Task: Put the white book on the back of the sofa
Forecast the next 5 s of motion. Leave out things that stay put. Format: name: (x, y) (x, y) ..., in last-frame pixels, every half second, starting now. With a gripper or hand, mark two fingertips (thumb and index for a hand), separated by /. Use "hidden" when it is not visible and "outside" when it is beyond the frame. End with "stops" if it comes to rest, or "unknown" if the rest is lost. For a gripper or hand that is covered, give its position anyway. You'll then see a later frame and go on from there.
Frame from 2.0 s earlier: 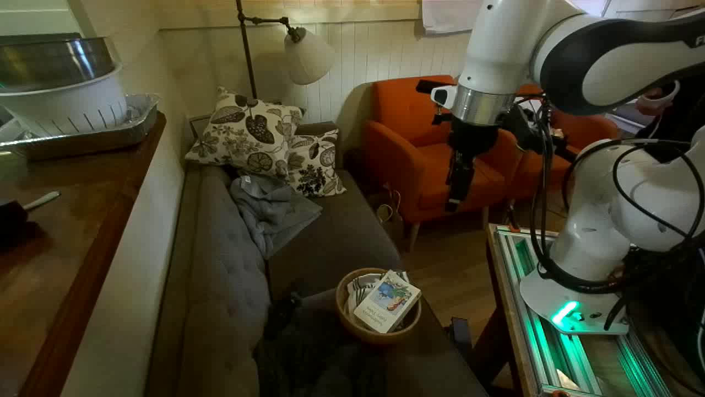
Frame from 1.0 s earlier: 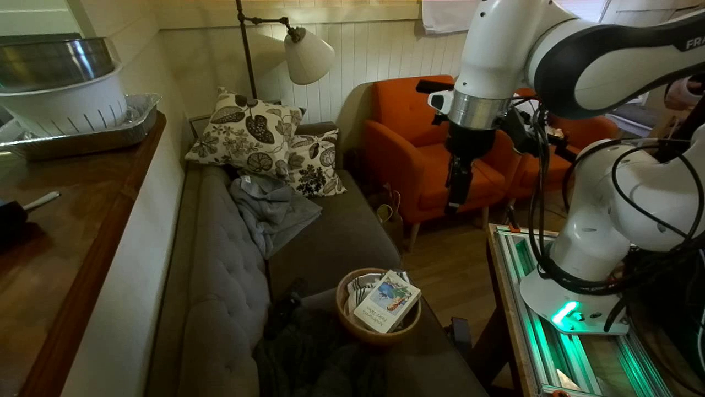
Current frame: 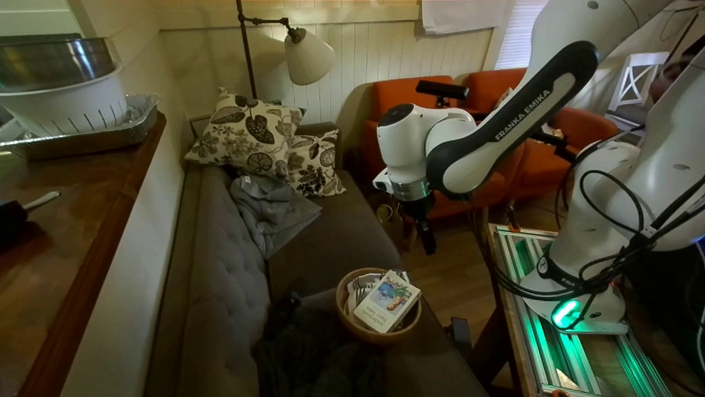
human hand: (663, 75)/(654, 85) outside outside outside outside outside (678, 86)/(669, 96) (683, 90)/(673, 100) (680, 80)/(671, 90) (676, 58)/(664, 68) (664, 77)/(653, 87)
gripper: (421, 227)/(429, 251) (416, 227)/(425, 252) (398, 250)/(415, 273) (390, 272)/(412, 291) (389, 273)/(411, 293) (387, 285)/(408, 306) (390, 296)/(409, 318) (385, 296)/(403, 318) (385, 301)/(403, 322) (380, 285)/(396, 307) (381, 277)/(394, 300)

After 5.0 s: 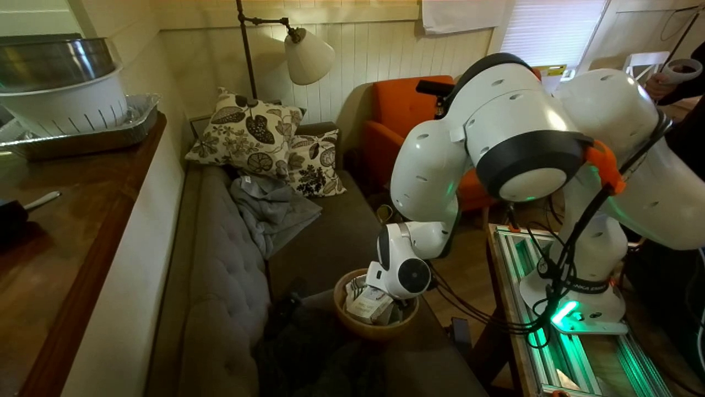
white paperback book: (379, 294) (379, 290) (379, 286) (373, 291) (367, 297) (348, 285) (321, 262) (297, 251) (268, 244) (202, 261) (168, 303)
human hand: (664, 77)/(653, 87) (672, 58)/(662, 68) (681, 39)/(670, 49) outside outside outside outside outside (628, 79)/(619, 88) outside outside
gripper: (381, 277)/(394, 300) (387, 277)/(396, 294) (394, 280)/(397, 286) (396, 275)/(400, 282) (384, 274)/(388, 280) (380, 279)/(385, 285) (343, 242)/(347, 248) (301, 214)/(304, 220) (301, 217)/(304, 223) (239, 224)/(243, 231) (199, 271)/(205, 278)

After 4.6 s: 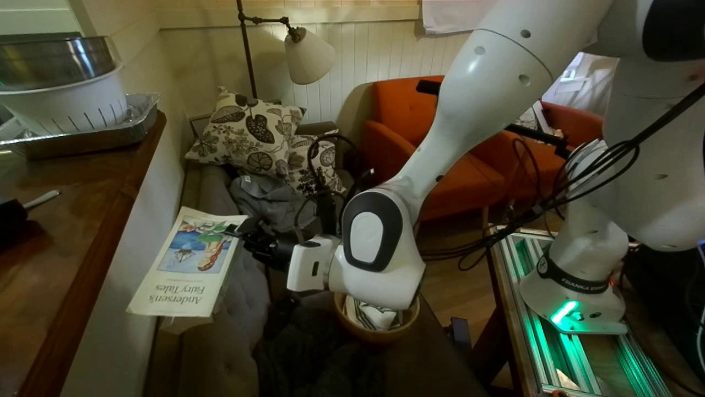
white paperback book: (189, 265) (163, 313) (137, 361) (140, 363) (164, 354) (155, 360) (150, 367) (175, 372) (179, 374) stops
human hand: outside outside outside outside outside outside outside (634, 124)/(628, 133) (643, 119)/(637, 132) (649, 114)/(642, 129) (651, 111)/(644, 126)
gripper: (228, 233)/(232, 240) (190, 281)/(197, 288) (169, 323)/(177, 330) (170, 325)/(179, 332) (189, 320)/(197, 325) (176, 328)/(184, 333) (177, 336)/(184, 341) (202, 346)/(210, 350) (202, 347)/(210, 351) (200, 349)/(209, 350) (198, 350)/(218, 351)

